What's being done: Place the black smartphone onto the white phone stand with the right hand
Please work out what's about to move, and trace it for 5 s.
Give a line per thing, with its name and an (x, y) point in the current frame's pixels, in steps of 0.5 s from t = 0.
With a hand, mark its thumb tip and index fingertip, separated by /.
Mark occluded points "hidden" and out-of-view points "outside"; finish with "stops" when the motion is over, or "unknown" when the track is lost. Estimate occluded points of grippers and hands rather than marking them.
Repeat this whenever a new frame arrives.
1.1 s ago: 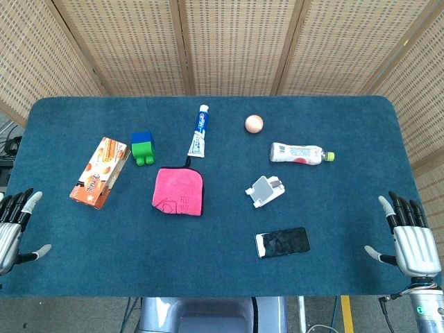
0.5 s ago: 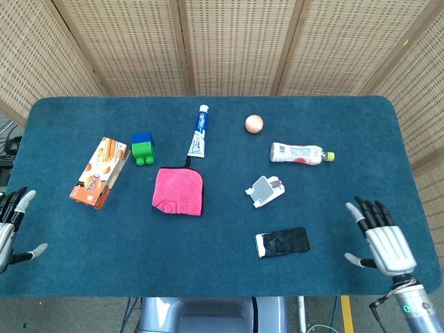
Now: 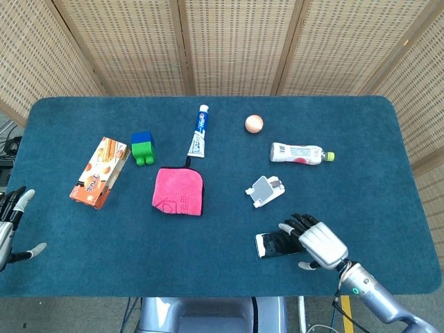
black smartphone: (282, 243) (282, 243) (282, 243) (282, 242) (281, 243) (280, 222) (283, 171) (276, 171) (273, 177) (273, 180) (272, 183)
right robot hand: (299, 264)/(280, 225) (289, 259)/(271, 224) (288, 258)/(272, 225) (286, 255)/(273, 227) (286, 256)/(272, 227) (287, 233)/(271, 207) (286, 189)/(264, 164) (285, 186)/(254, 167) (284, 191)/(253, 173) (283, 192)/(253, 174) (282, 195)/(255, 174)

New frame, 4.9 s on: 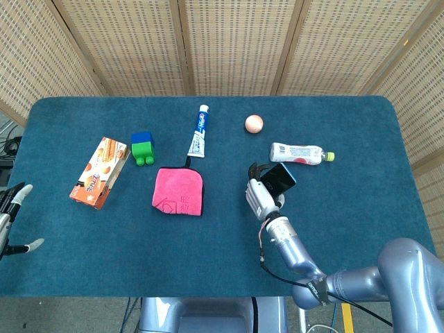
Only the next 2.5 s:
black smartphone: (273, 182) (271, 184) (265, 189) (267, 186) stops
right robot hand: (282, 195)/(254, 174) (281, 195)/(256, 175) (277, 198)/(253, 180) (277, 196)/(253, 178) (277, 195)/(253, 176) (292, 189)/(275, 168)

